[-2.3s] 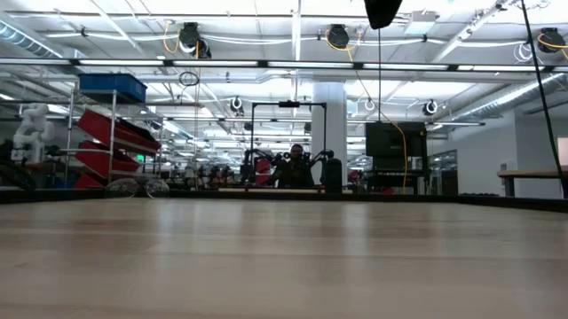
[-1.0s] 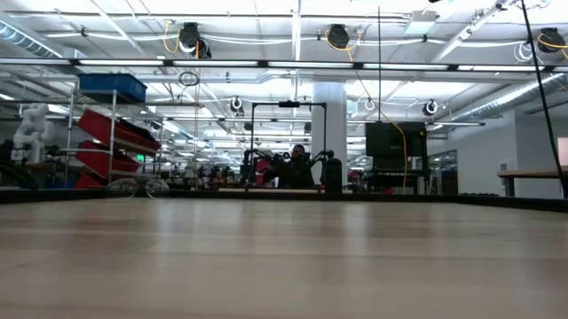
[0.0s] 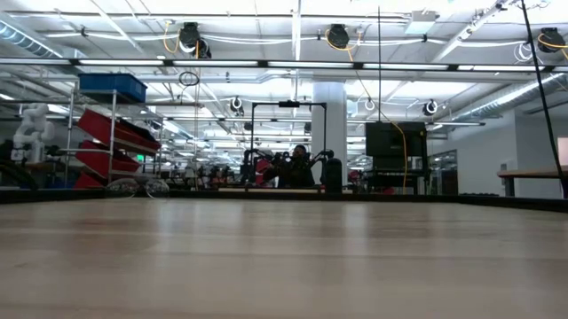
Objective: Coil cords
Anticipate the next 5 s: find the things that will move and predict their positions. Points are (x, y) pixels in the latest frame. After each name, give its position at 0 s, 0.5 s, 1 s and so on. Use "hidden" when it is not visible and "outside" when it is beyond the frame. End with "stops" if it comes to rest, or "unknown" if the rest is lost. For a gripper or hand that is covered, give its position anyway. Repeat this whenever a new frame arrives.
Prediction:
black cord: hidden hidden hidden hidden (261, 13) hidden hidden (201, 31) (251, 46) (262, 46) (274, 46)
black cord spool: hidden (233, 5) (255, 6) hidden hidden hidden hidden hidden hidden hidden hidden

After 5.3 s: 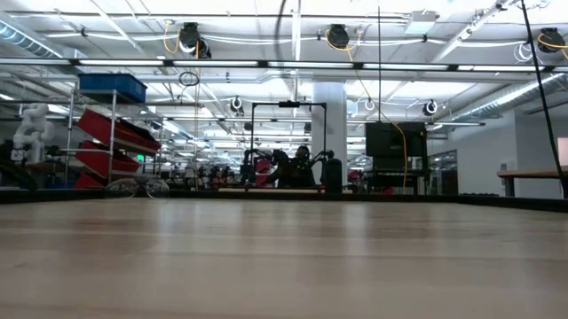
black cord: (280, 46) (248, 57) (215, 88) (266, 113) (272, 118) (266, 113) (251, 120) (279, 127) (301, 125) (302, 124) (232, 133)

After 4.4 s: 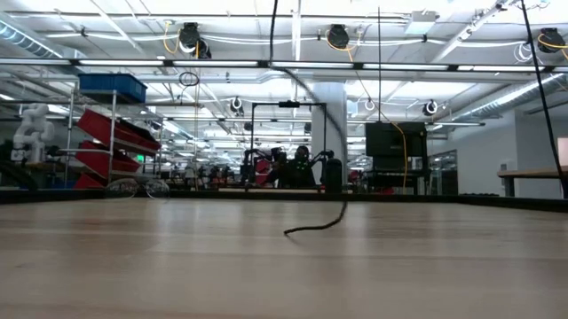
black cord: (316, 122) (246, 131) (230, 144) (249, 158) (255, 168) (221, 164) (234, 158) (229, 156) (234, 157) (239, 157) (241, 158)

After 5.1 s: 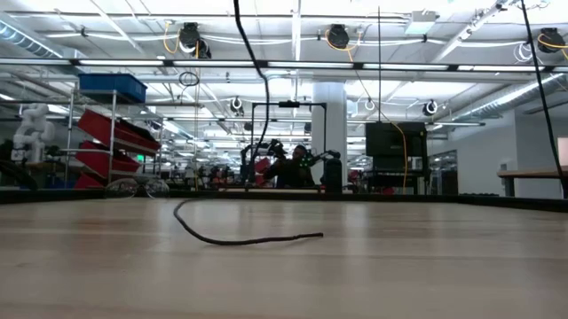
black cord: (241, 158) (240, 156) (246, 157) (263, 168) (275, 168) (282, 157) (228, 161) (204, 160) (208, 158) (220, 163) (229, 168)

